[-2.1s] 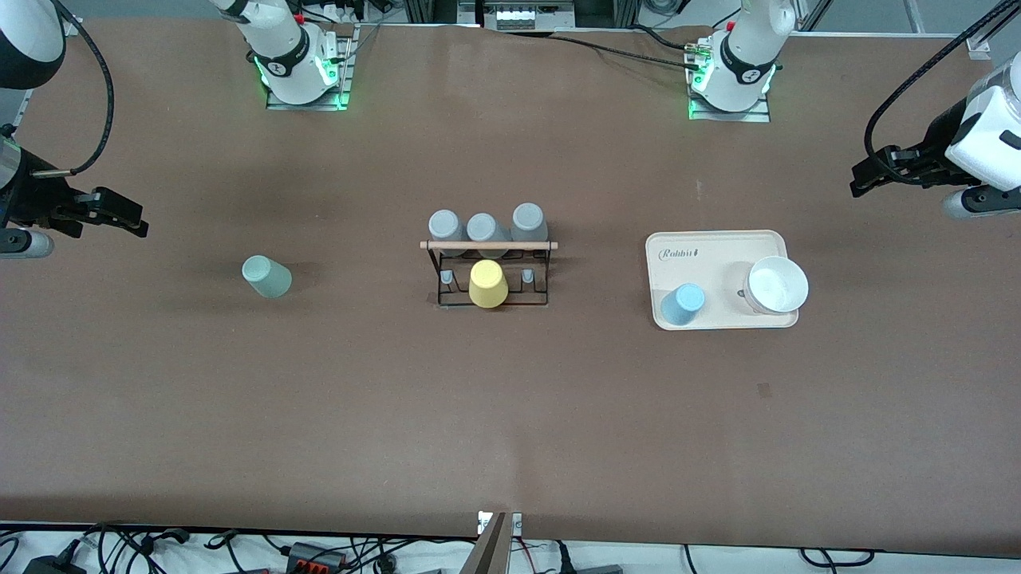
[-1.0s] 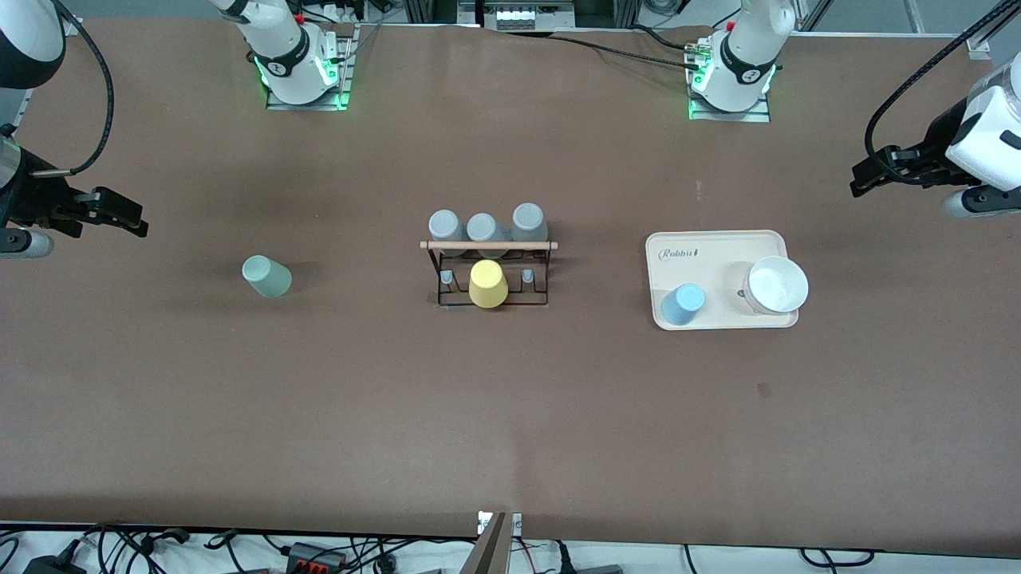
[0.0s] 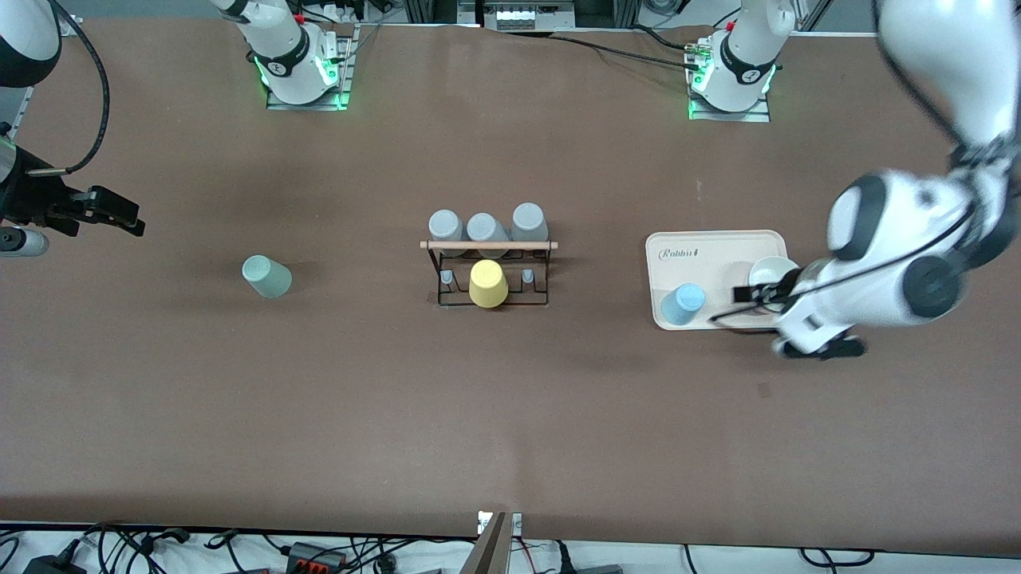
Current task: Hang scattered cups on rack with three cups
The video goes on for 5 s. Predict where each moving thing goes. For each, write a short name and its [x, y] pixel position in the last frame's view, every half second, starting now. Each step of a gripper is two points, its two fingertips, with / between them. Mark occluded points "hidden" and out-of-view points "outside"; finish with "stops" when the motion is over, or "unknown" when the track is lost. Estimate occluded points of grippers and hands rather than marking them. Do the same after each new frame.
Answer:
light blue cup: [683, 303] [683, 303] [683, 303] [683, 303] [684, 303] [687, 306] [672, 306] [617, 302] [569, 296] [549, 286] [540, 282]
robot's left gripper: [737, 295]/[785, 294] [708, 313]/[754, 314] [683, 308]/[727, 307] [678, 303]/[721, 302] [669, 302]/[708, 300] [676, 305]/[705, 304] [680, 303]/[711, 302] [614, 293]/[645, 291] [562, 295]/[593, 290] [543, 285]/[574, 279] [535, 282]/[565, 277]
robot's right gripper: [79, 231]/[139, 231] [79, 231]/[139, 231] [79, 230]/[139, 231] [78, 230]/[138, 230] [75, 225]/[135, 225] [73, 222]/[134, 222] [75, 222]/[136, 222] [86, 226]/[145, 226] [122, 241]/[178, 239] [133, 239]/[188, 236] [148, 241]/[202, 237]

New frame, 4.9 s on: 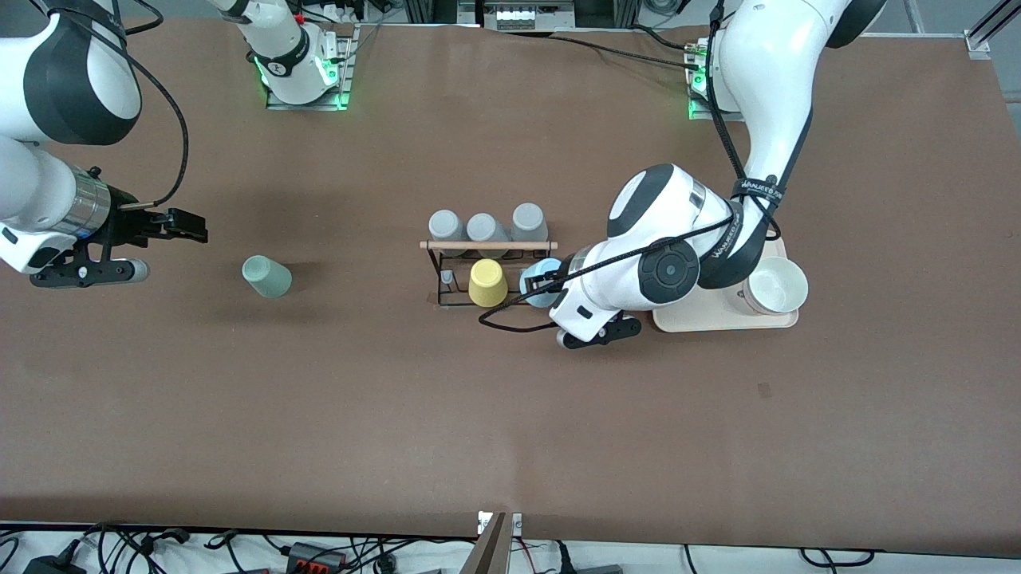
robot's left gripper: [535, 282]/[566, 277] [526, 283]/[557, 278] [523, 283]/[554, 278] [569, 302]/[620, 293] [724, 271]/[780, 249] [747, 225]/[808, 208] [761, 195]/[821, 182] [811, 205]/[873, 198] [804, 199]/[865, 194] [804, 192]/[866, 190] [807, 190]/[868, 189]
robot's right gripper: [148, 241]/[202, 237] [147, 241]/[202, 237] [143, 254]/[199, 250] [144, 258]/[199, 255] [147, 253]/[201, 253] [182, 246]/[231, 249] [212, 266]/[256, 269] [224, 273]/[267, 275] [236, 270]/[277, 273] [246, 271]/[275, 273] [237, 279]/[267, 280]

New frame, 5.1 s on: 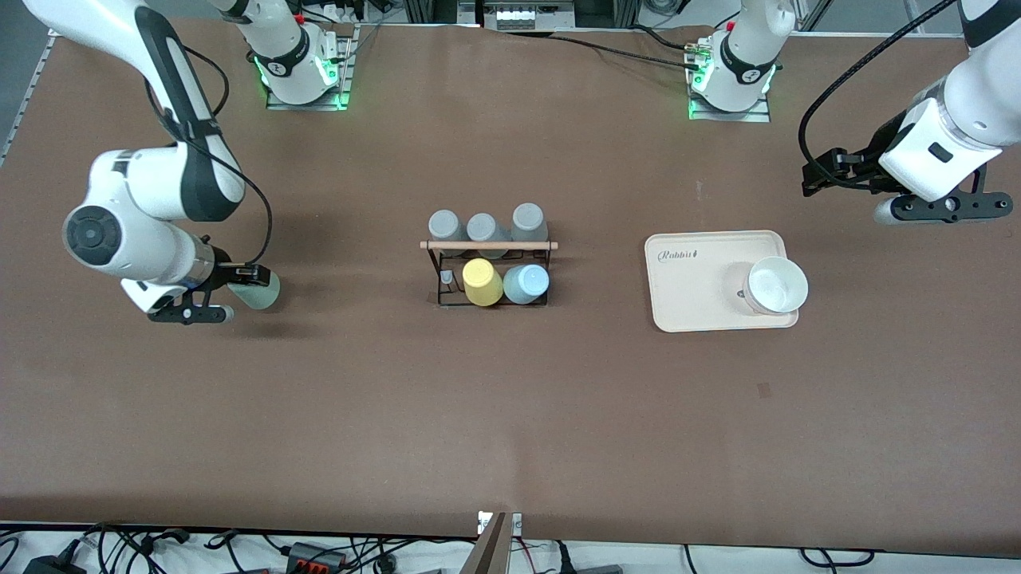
pale green cup: [252, 285] [292, 294] [375, 287] [401, 286] [426, 286] [443, 288] stops
robot's right gripper: [234, 280]/[264, 280] [262, 289]/[299, 283] [351, 283]/[387, 276] [401, 273]/[436, 271] [416, 269]/[451, 268] [421, 276]/[455, 276] [424, 282]/[457, 282] [426, 284]/[459, 284] [409, 291]/[456, 292] [348, 297]/[400, 303] [213, 303]/[269, 311]

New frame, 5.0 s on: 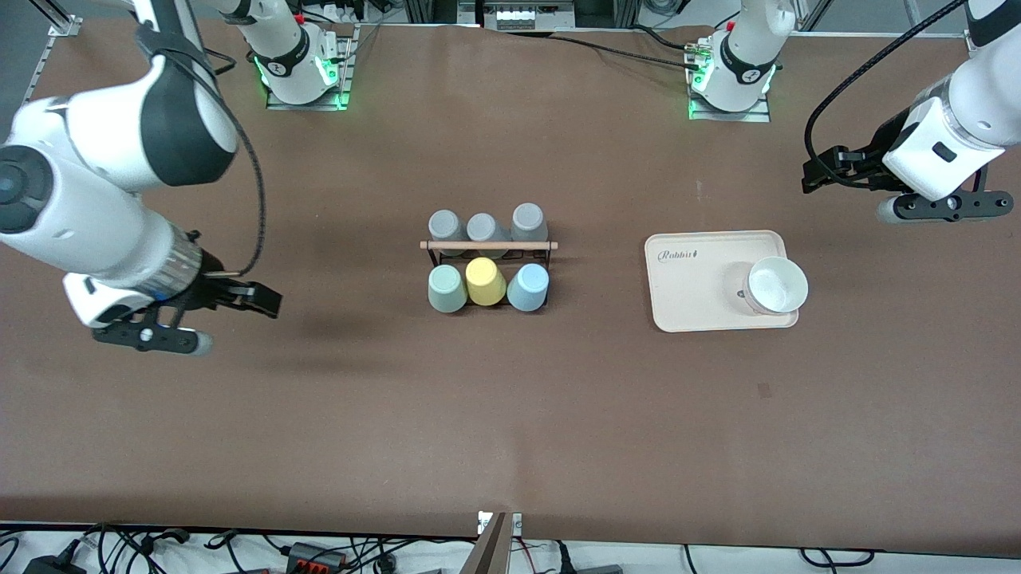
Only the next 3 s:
robot's right gripper: [216, 303]/[271, 312] [136, 296]/[193, 305] [52, 272]/[117, 275] [58, 268]/[122, 268] [66, 233]/[130, 233] [80, 223]/[141, 223] [78, 221]/[140, 221]

